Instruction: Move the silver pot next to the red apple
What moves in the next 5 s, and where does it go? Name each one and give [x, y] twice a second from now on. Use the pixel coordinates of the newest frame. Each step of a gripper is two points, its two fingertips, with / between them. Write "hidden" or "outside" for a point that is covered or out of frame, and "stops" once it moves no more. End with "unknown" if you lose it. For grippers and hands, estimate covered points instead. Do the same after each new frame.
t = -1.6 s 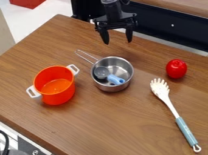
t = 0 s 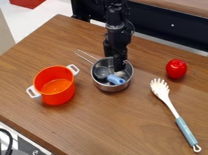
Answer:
silver pot: [111, 73] [119, 72] [115, 67] [107, 54] [109, 45] [126, 46] [144, 50] [150, 52] [144, 50] [142, 50] [142, 50]
blue-handled measuring scoop: [109, 76] [117, 75] [113, 71] [106, 58] [111, 48] [127, 48] [145, 52] [151, 54] [146, 53] [144, 51] [144, 51]
black robot gripper: [110, 62]/[119, 71] [110, 64]/[114, 68] [105, 59]/[108, 62] [94, 49]/[97, 51] [93, 44]/[97, 45] [108, 46]/[112, 46] [125, 48]/[129, 49] [131, 50]/[136, 51] [121, 46]/[129, 46] [108, 38]/[124, 38] [97, 43]/[114, 45]

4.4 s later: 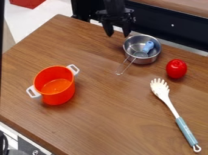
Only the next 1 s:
black robot gripper: [110, 37]/[126, 37] [99, 42]/[116, 44] [88, 48]/[105, 51]

